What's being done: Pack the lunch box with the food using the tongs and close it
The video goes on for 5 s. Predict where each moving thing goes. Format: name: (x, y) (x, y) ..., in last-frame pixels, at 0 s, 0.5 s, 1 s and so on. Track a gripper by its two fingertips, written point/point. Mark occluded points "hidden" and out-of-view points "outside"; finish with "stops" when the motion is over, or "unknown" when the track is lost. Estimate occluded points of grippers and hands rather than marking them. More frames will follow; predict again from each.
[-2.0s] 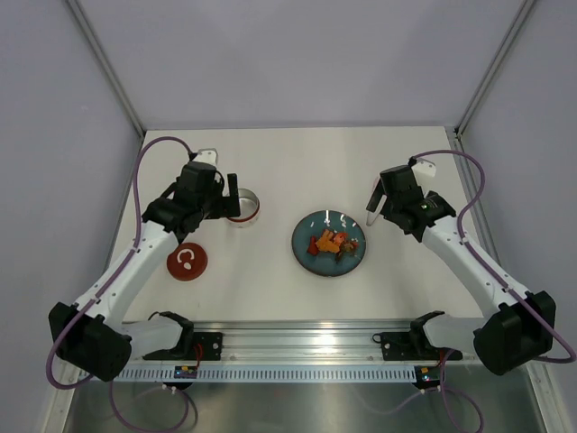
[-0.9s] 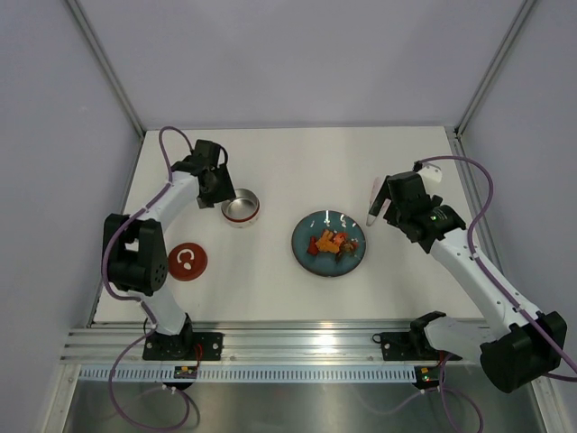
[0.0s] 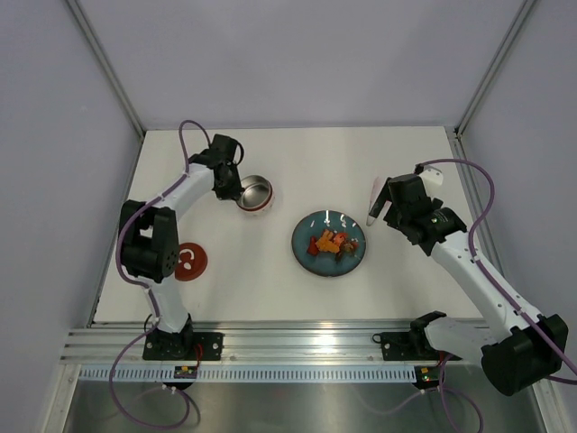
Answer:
round steel lunch box with red band: (255, 195) (294, 173) (310, 181) (326, 188) stops
robot's left gripper: (236, 198)/(237, 197) (276, 175)/(276, 175) (303, 180)/(304, 180) (306, 186)/(313, 185) (304, 184)/(322, 184) (276, 165)/(299, 165) (237, 205)/(262, 204) (227, 204)/(255, 203) stops
robot's right gripper: (379, 208)/(409, 222) (379, 211)/(409, 225) (385, 220)/(415, 236) (387, 225)/(416, 241) (384, 225)/(414, 241) (376, 206)/(403, 220) (368, 204)/(393, 216) (365, 204)/(383, 212) (367, 201)/(379, 206) (365, 207)/(387, 213) (365, 209)/(384, 213)

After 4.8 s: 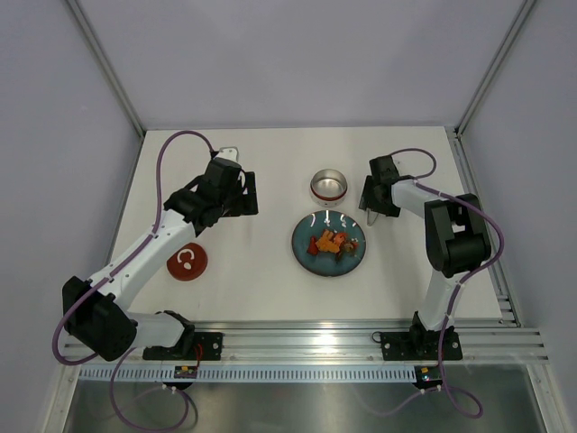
metal tongs with pink tips: (377, 201) (375, 201) (375, 200) (378, 201) (381, 225) (375, 253) (366, 260) (357, 262) (350, 267) (347, 271) (344, 271)
robot's right gripper: (366, 209)/(387, 214) (364, 208)/(383, 212) (371, 210)/(372, 210) (376, 205)/(378, 205) (380, 236)/(382, 236) (372, 262)/(376, 263) (359, 267)/(365, 268) (353, 267)/(360, 269) (345, 275)/(353, 276) (344, 278)/(352, 280) (341, 280)/(351, 281)

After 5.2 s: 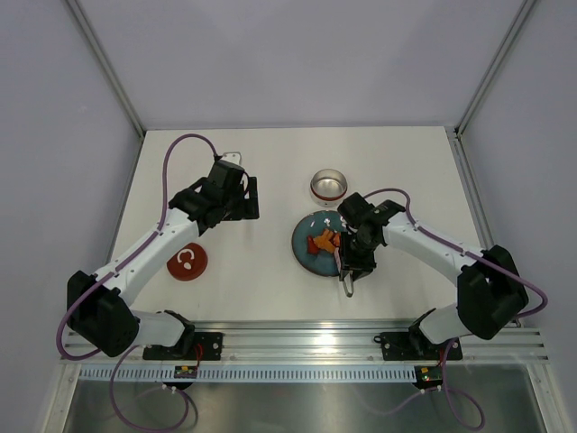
metal tongs with pink tips: (343, 271) (343, 270) (343, 259) (332, 224) (330, 197) (329, 198) (329, 198) (329, 197) (336, 187) (361, 241) (354, 266)
robot's right gripper: (341, 278)/(351, 279) (341, 277)/(350, 277) (342, 267)/(350, 268) (332, 235)/(339, 235) (328, 205)/(335, 205) (327, 207)/(334, 208) (327, 208)/(335, 209) (327, 208)/(335, 209) (333, 191)/(340, 192) (359, 250)/(365, 251) (352, 274)/(357, 275)

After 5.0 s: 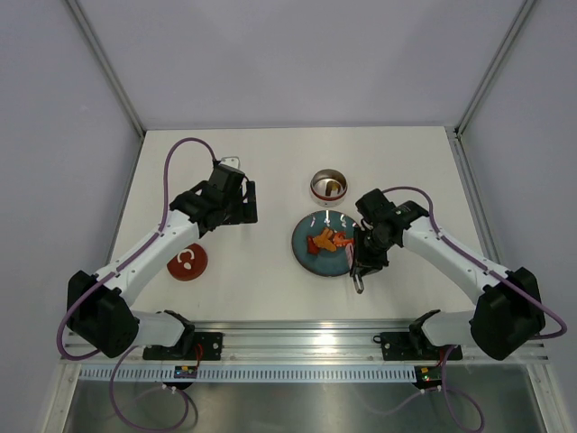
metal tongs with pink tips: (354, 267) (353, 246) (354, 251) (357, 262) (357, 258) (353, 264) (347, 263) (335, 266) (337, 275) (344, 279) (347, 273)
orange-red shrimp: (343, 240) (343, 240) (344, 241) (344, 241) (345, 241) (344, 248) (338, 251) hidden hidden (342, 248) (342, 248)
robot's right gripper: (352, 274)/(357, 275) (350, 252)/(355, 253) (351, 258)/(356, 259) (354, 269)/(359, 270) (355, 257)/(360, 257) (350, 271)/(355, 272) (345, 269)/(350, 270) (334, 272)/(339, 272) (333, 283)/(338, 283) (343, 286)/(348, 286) (345, 276)/(351, 276)

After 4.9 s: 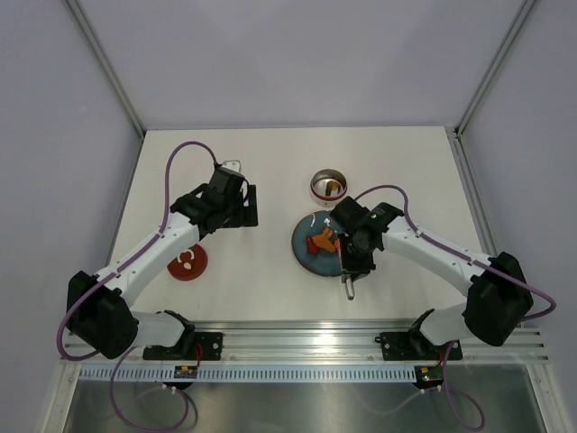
metal tongs with pink tips: (346, 273) (351, 270) (352, 270) (350, 269) (349, 269) (347, 270) (346, 264) (346, 244) (340, 205) (332, 195) (327, 197)
orange-red shrimp: (342, 248) (342, 248) (342, 248) hidden hidden hidden hidden hidden hidden hidden (325, 187)
robot's right gripper: (344, 280)/(350, 280) (352, 275)/(357, 275) (352, 277)/(359, 276) (350, 277)/(360, 275) (348, 277)/(359, 275) (348, 278)/(357, 275) (348, 274)/(356, 273) (345, 253)/(353, 251) (344, 208)/(351, 207) (330, 207)/(337, 207) (327, 208)/(336, 208)

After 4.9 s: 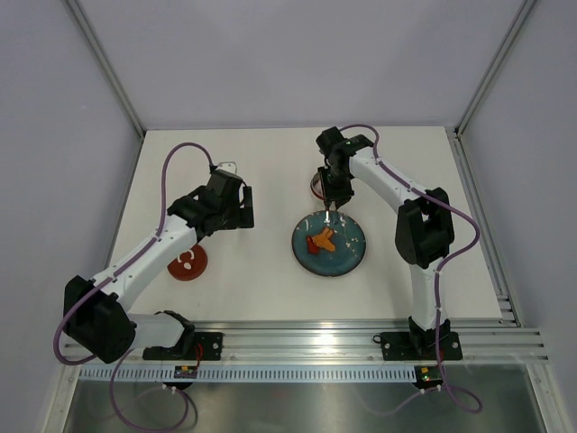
metal tongs with pink tips: (327, 197) (327, 197) (359, 183) (395, 199) (405, 206) stops
robot's left gripper: (219, 220)/(248, 219) (219, 221)/(248, 219) (219, 221)/(248, 219) (219, 221)/(248, 220) (217, 221)/(246, 219) (212, 219)/(242, 218) (182, 224)/(210, 217) (177, 263)/(199, 250) (183, 264)/(203, 250) (175, 259)/(197, 248) (180, 259)/(200, 250)
robot's right gripper: (327, 209)/(335, 208) (327, 208)/(335, 207) (343, 189)/(350, 189) (397, 212)/(403, 213) (391, 205)/(414, 213) (398, 181)/(427, 194) (396, 192)/(425, 205) (375, 197)/(404, 208) (370, 203)/(398, 214) (368, 206)/(396, 217) (367, 206)/(395, 218)

